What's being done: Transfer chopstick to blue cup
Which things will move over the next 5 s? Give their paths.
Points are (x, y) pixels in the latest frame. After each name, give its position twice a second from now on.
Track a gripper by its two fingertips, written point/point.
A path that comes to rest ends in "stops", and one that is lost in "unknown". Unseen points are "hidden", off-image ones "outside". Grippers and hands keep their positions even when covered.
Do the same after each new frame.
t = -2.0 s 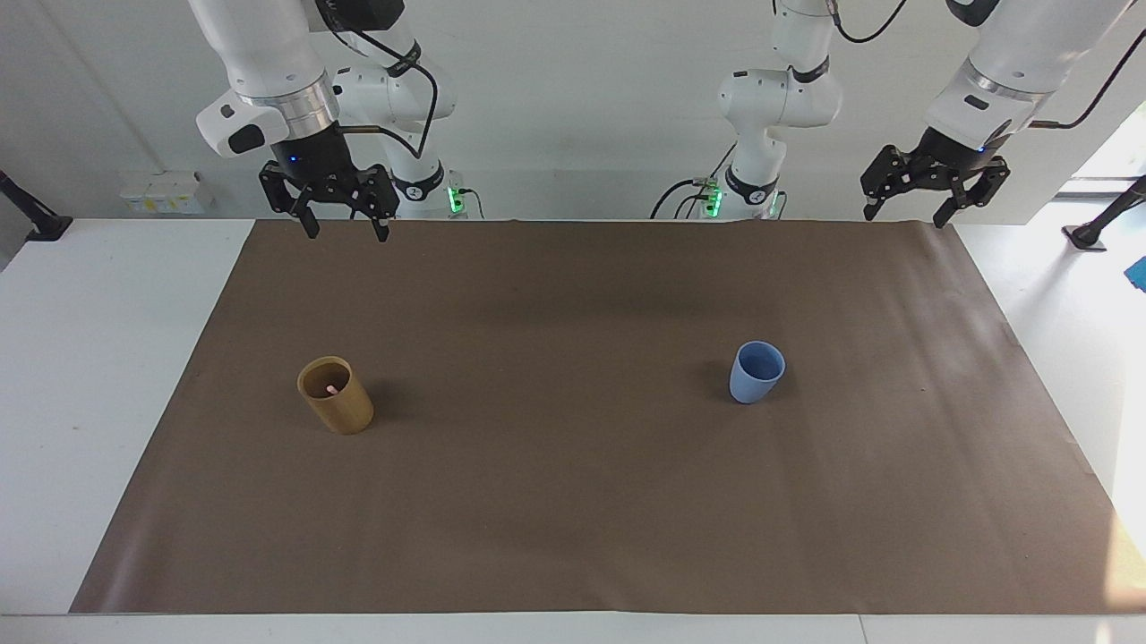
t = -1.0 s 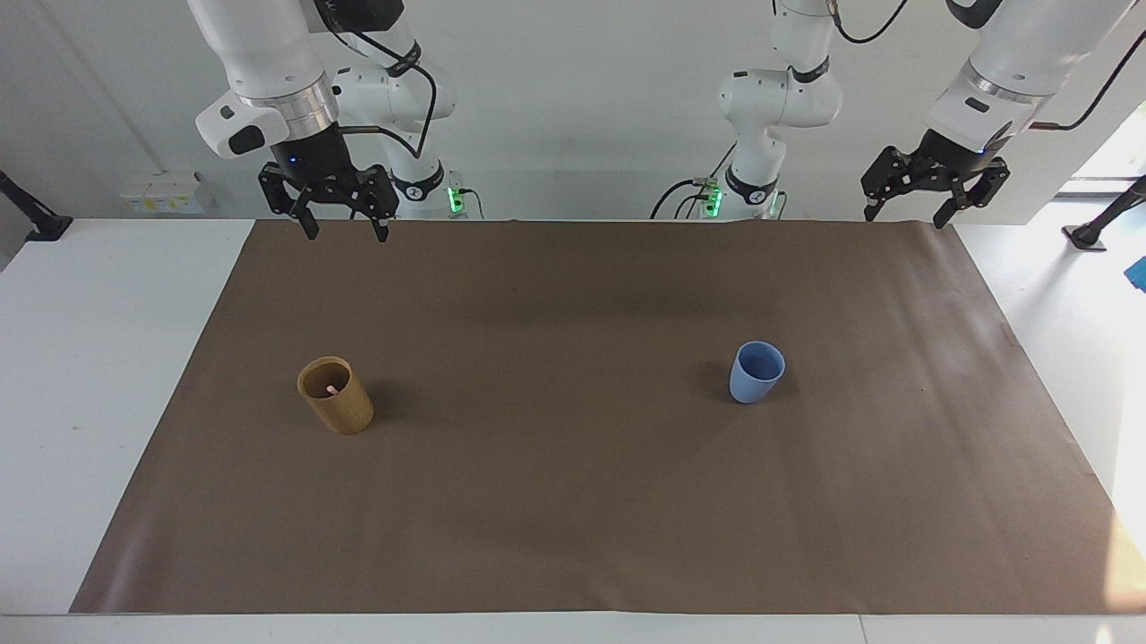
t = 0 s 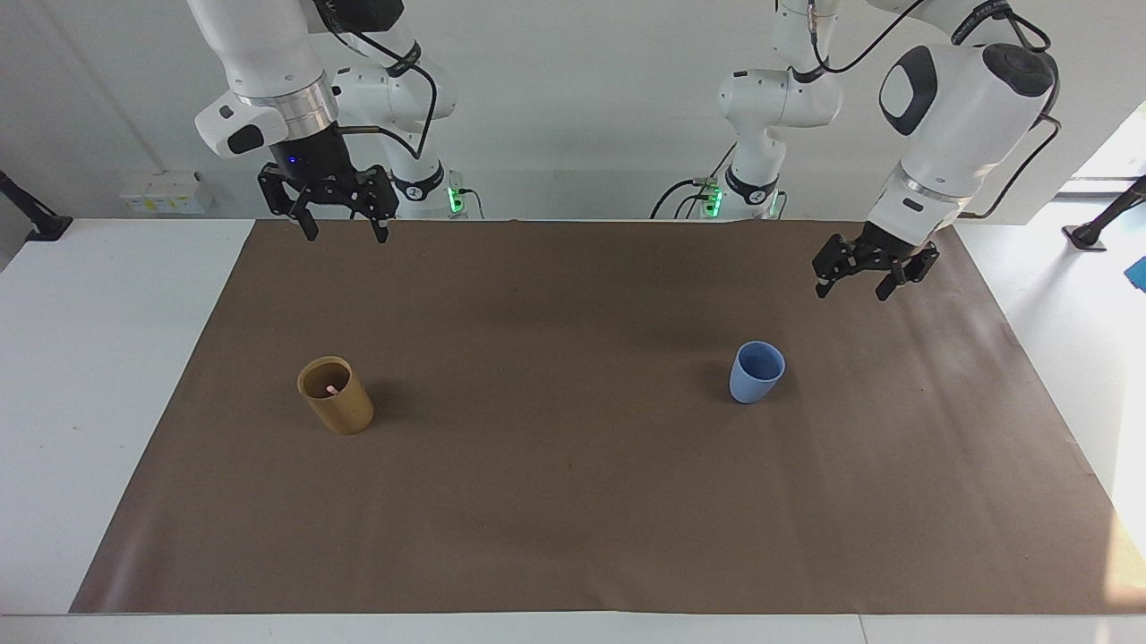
blue cup: (756, 372) (756, 372) (756, 372) (755, 370) (744, 361) (646, 331) (571, 342) stops
robot's left gripper: (825, 294)/(881, 296) (778, 346)/(828, 345) (760, 370)/(804, 368) (777, 374)/(781, 374) (778, 361)/(780, 361) (661, 322)/(664, 322) (593, 339)/(595, 340) (589, 342)/(592, 342) (579, 346)/(596, 347) (580, 338)/(633, 337) (697, 302)/(755, 300)
robot's right gripper: (316, 236)/(381, 239) (316, 237)/(381, 239) (314, 245)/(380, 247) (314, 248)/(379, 250) (312, 248)/(377, 251) (303, 249)/(368, 252) (296, 261)/(361, 265) (286, 298)/(351, 305) (286, 346)/(352, 351) (300, 371)/(365, 373) (303, 384)/(365, 382)

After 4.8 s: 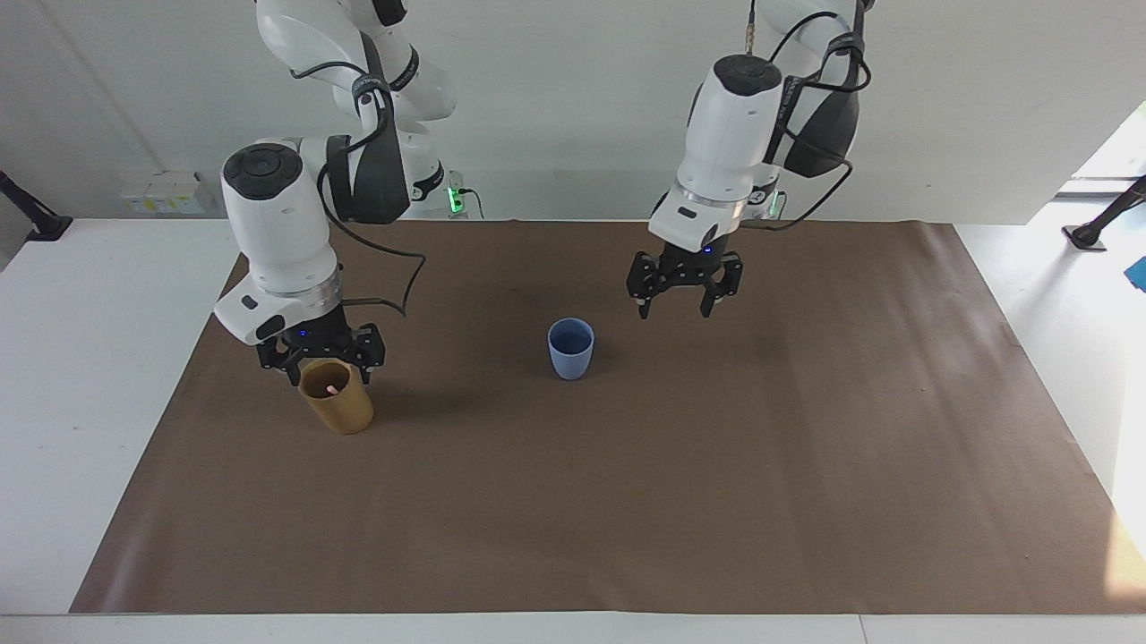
pink chopstick: (342, 402) (342, 402) (342, 402) (339, 397) (324, 378) (310, 357) (330, 342) (433, 317) (542, 292) (578, 304) (576, 325)
robot's left gripper: (648, 315)/(705, 314) (764, 288)/(824, 288) (858, 251)/(920, 256) (870, 212)/(935, 219) stops
robot's right gripper: (299, 381)/(364, 380) (316, 388)/(355, 387) (325, 393)/(342, 392) (321, 394)/(328, 394) (292, 361)/(299, 361) (277, 331)/(285, 332) (287, 326)/(295, 326) (416, 295)/(424, 294) (552, 255)/(559, 254) (579, 278)/(585, 277) (577, 302)/(583, 301)

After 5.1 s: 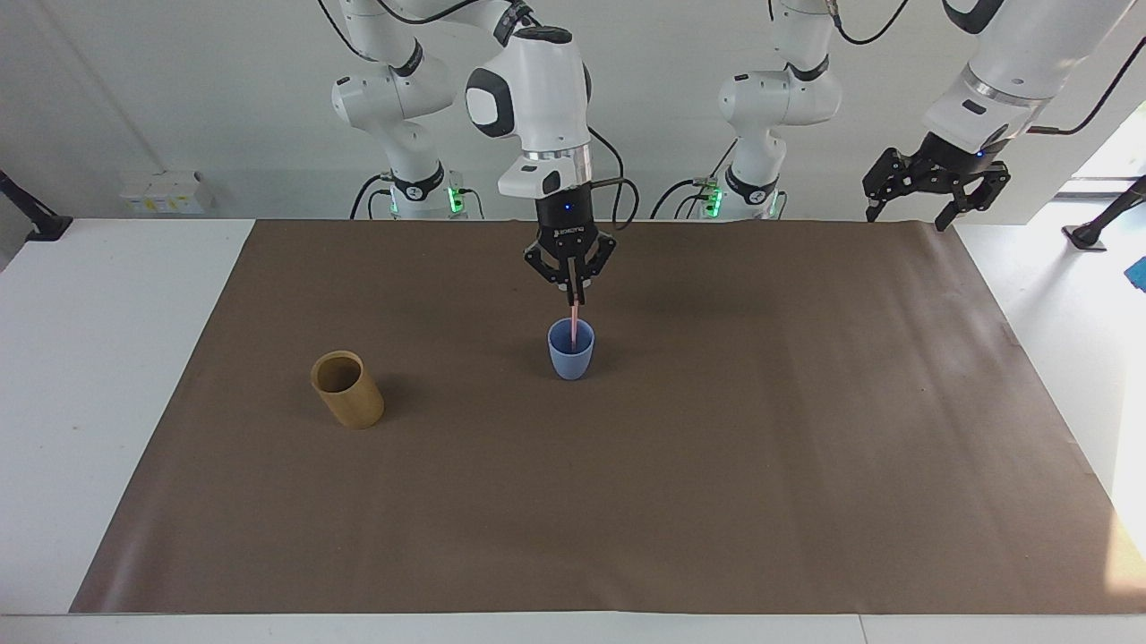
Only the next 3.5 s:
pink chopstick: (575, 329) (571, 353) (562, 351) stops
robot's right gripper: (573, 304)/(580, 303) (548, 310)/(581, 305) (491, 315)/(551, 315) (419, 282)/(478, 288) (362, 259)/(423, 265) (327, 242)/(392, 249) (311, 246)/(375, 251) (306, 245)/(370, 251)

